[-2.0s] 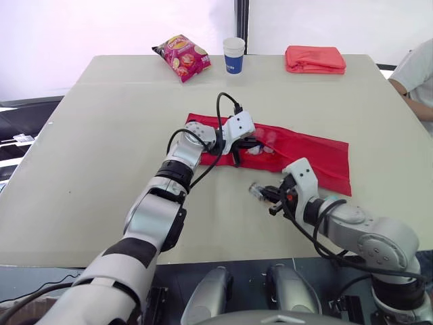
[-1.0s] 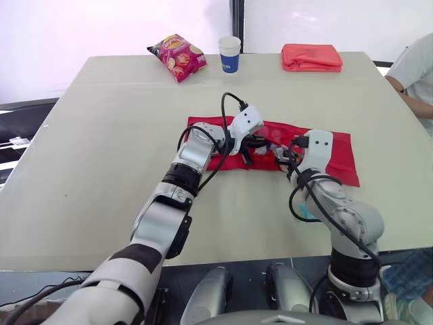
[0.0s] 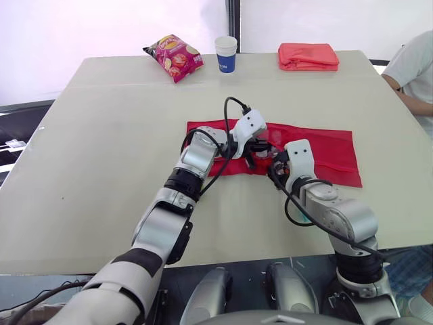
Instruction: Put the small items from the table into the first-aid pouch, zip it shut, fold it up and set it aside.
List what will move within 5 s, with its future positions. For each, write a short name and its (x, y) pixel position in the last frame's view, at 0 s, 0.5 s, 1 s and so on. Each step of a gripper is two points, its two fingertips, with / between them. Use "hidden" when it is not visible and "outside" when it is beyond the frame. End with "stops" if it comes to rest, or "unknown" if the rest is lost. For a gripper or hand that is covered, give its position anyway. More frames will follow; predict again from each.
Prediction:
red first-aid pouch: (273, 152) (274, 152) (274, 153) (274, 154) (274, 155) (275, 155) (272, 154) (271, 156) stops
small clear-wrapped roll: (276, 157) (278, 154) (278, 153) (277, 153) (278, 154) (282, 156) (285, 157) (283, 156) (282, 153) (280, 150) (278, 145)
left gripper: (271, 144)/(271, 147) (272, 144)/(272, 147) (273, 145)/(273, 148) (274, 147)/(274, 149) (275, 149)/(275, 152) (274, 153)/(274, 156) (273, 152)/(273, 155) (273, 153)/(273, 156) (273, 157)/(273, 160) stops
right gripper: (277, 156)/(271, 162) (282, 152)/(276, 157) (282, 151)/(276, 155) (281, 151)/(275, 155) (281, 151)/(275, 155) (287, 155)/(278, 160) (301, 157)/(279, 167) (289, 155)/(284, 159) (286, 153)/(282, 157) (288, 154)/(284, 157) (293, 160)/(284, 168)

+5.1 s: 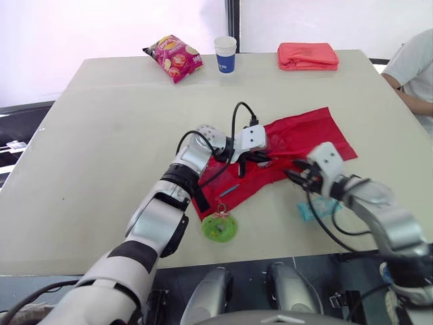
red first-aid pouch: (269, 158) (244, 154) (241, 153) (241, 153) (242, 153) (243, 152) (243, 149) (242, 149) (245, 151) stops
small clear-wrapped roll: (278, 144) (248, 144) (250, 144) hidden hidden hidden hidden hidden hidden hidden hidden
left gripper: (271, 158)/(271, 160) (231, 142)/(231, 146) (261, 131)/(262, 160) (284, 152)/(286, 181) (290, 154)/(292, 177) (293, 163)/(294, 170) (295, 157)/(295, 159) (296, 159)/(296, 161) (298, 161)/(298, 164) (300, 160)/(300, 163) (303, 160)/(303, 163)
right gripper: (294, 161)/(283, 171) (345, 162)/(325, 194) (365, 169)/(340, 202) (384, 171)/(354, 204) (388, 174)/(358, 207) (401, 173)/(374, 207) (416, 162)/(393, 202) (360, 185)/(350, 223) (333, 196)/(331, 224) (332, 204)/(328, 217) (330, 199)/(323, 207)

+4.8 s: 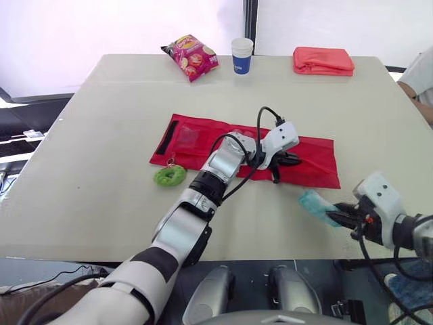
red first-aid pouch: (246, 151) (247, 152) (248, 153) (247, 154) (247, 154) (248, 154) (246, 155) (251, 156) (249, 156) (248, 156) (274, 152)
small clear-wrapped roll: hidden hidden hidden hidden hidden hidden hidden (262, 149) (260, 149) (259, 148) (281, 146)
light blue wipes packet: (321, 209) (316, 194) (311, 180) (309, 167) (307, 156) (303, 150) (301, 149) (305, 151) (304, 151) (303, 151) (322, 141)
left gripper: (302, 160)/(302, 162) (304, 160)/(304, 163) (306, 160)/(306, 163) (308, 159)/(308, 162) (309, 158)/(309, 161) (309, 158)/(309, 161) (303, 134)/(316, 151) (220, 166)/(231, 187) (196, 174)/(204, 199) (203, 171)/(211, 199) (217, 161)/(227, 189)
right gripper: (332, 205)/(325, 213) (327, 190)/(320, 198) (322, 177)/(314, 184) (314, 169)/(306, 175) (307, 161)/(300, 167) (306, 156)/(301, 161) (344, 161)/(317, 176) (366, 166)/(343, 173) (341, 176)/(331, 181) (323, 174)/(321, 177) (351, 159)/(350, 162)

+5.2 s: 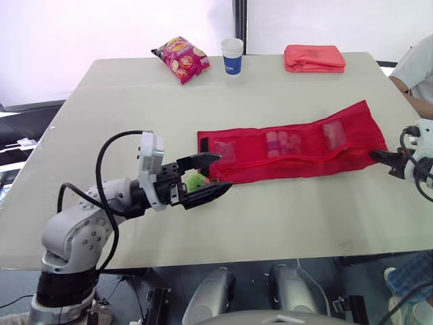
red first-aid pouch: (292, 149) (297, 150) (303, 152) (308, 153) (308, 154) (308, 153) (310, 152) (310, 150) (303, 151) (271, 152) (269, 154)
small clear-wrapped roll: (295, 144) (302, 144) (308, 144) (315, 144) (315, 145) (315, 144) (316, 144) (316, 144) (311, 144) (283, 145) (279, 147)
light blue wipes packet: (334, 135) (341, 137) (347, 139) (354, 140) (355, 141) (354, 140) (355, 140) (355, 140) (350, 140) (324, 139) (323, 144)
left gripper: (222, 156)/(233, 183) (221, 159)/(228, 178) (220, 161)/(224, 172) (219, 164)/(219, 167) (236, 154)/(234, 158) (240, 153)/(239, 157) (237, 157)/(236, 161) (238, 156)/(237, 159) (232, 156)/(230, 160) (199, 157)/(200, 161) (191, 139)/(201, 144)
right gripper: (371, 152)/(369, 156) (354, 149)/(349, 165) (337, 146)/(328, 175) (321, 143)/(307, 184) (314, 144)/(301, 187) (300, 152)/(287, 192) (267, 161)/(257, 198) (238, 170)/(233, 200) (259, 177)/(257, 183) (355, 156)/(351, 160) (381, 156)/(365, 159)

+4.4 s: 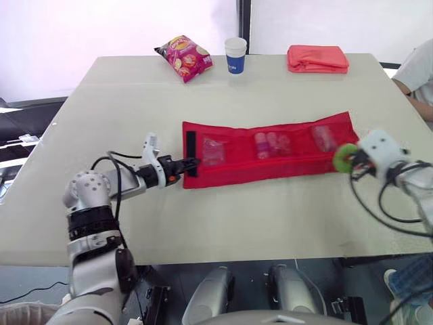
red first-aid pouch: (272, 152) (270, 154) (267, 156) (265, 156) (260, 156) (248, 152) (275, 148) (265, 150) (256, 152) stops
small clear-wrapped roll: (283, 144) (280, 147) (276, 149) (274, 150) (270, 149) (257, 146) (277, 144) hidden hidden hidden hidden
light blue wipes packet: (324, 138) (323, 143) (322, 148) (320, 148) (316, 147) (302, 145) (323, 137) hidden hidden hidden hidden
left gripper: (200, 160)/(200, 164) (193, 142)/(200, 148) (185, 124)/(201, 131) (230, 136)/(243, 156) (241, 148)/(250, 173) (239, 152)/(247, 179) (238, 151)/(247, 178) (235, 147)/(245, 173) (225, 149)/(237, 172) (217, 154)/(230, 171) (197, 165)/(201, 171)
right gripper: (350, 156)/(348, 160) (376, 156)/(362, 159) (402, 157)/(377, 158) (363, 175)/(356, 178) (342, 166)/(340, 169) (339, 166)/(337, 169) (372, 154)/(371, 157) (312, 150)/(310, 155) (274, 148)/(263, 165) (303, 144)/(286, 164) (305, 134)/(291, 161)

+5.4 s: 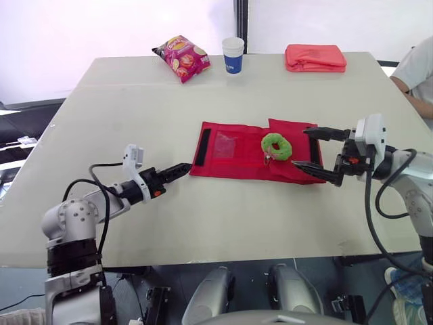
red first-aid pouch: (258, 152) (262, 152) (261, 152) (254, 156) (226, 174) (233, 163) (253, 167) (269, 171) (269, 171) (268, 171) (267, 175)
left gripper: (191, 164)/(191, 167) (212, 154)/(212, 158) (218, 157)/(217, 161) (215, 164)/(214, 167) (187, 176)/(186, 179) (206, 160)/(206, 163) (242, 171)/(242, 174) (274, 181)/(274, 184) (291, 160)/(291, 162) (302, 142)/(302, 145) (299, 163)/(298, 166)
right gripper: (302, 131)/(291, 162) (305, 134)/(296, 169) (306, 133)/(295, 168) (302, 139)/(293, 168) (284, 172)/(283, 175) (270, 181)/(269, 184) (270, 186)/(269, 189) (271, 190)/(271, 193) (306, 189)/(305, 192) (336, 188)/(336, 190) (351, 176)/(336, 196)

